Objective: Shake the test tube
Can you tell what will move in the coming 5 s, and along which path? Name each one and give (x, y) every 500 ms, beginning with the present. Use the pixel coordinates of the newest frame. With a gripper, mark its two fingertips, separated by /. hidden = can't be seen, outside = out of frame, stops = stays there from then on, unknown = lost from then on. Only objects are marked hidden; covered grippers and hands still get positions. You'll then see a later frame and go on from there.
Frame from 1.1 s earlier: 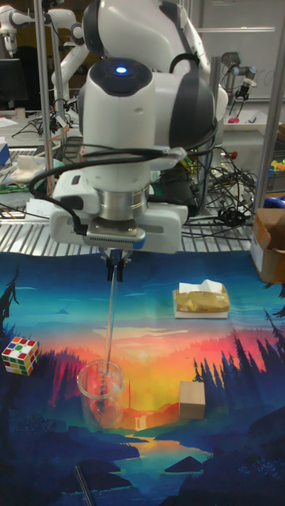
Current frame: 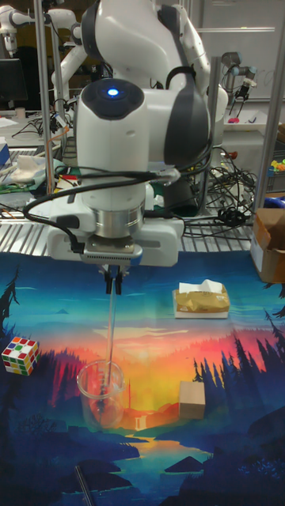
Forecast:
clear glass rod: (111, 333) (110, 340) (109, 349) (109, 357) (109, 364) (110, 367) (111, 369) (112, 371) (113, 372) (113, 372) (106, 372)
robot gripper: (108, 293)/(118, 294) (107, 301)/(118, 301) (106, 309)/(116, 310) (106, 318)/(116, 318) (107, 324)/(116, 325) (107, 328)/(117, 329) (108, 331)/(118, 332) (110, 334)/(119, 335) (110, 335)/(120, 336) (111, 334)/(121, 335) (106, 334)/(125, 335)

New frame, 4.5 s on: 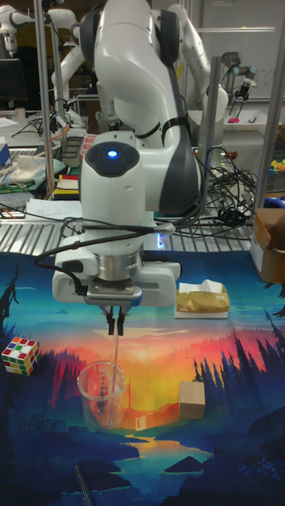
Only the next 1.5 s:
clear glass rod: (113, 372) (106, 372) (101, 373) (102, 373)
robot gripper: (111, 334)/(121, 335) (106, 334)/(125, 335) (100, 333)/(132, 335) (90, 333)/(141, 335)

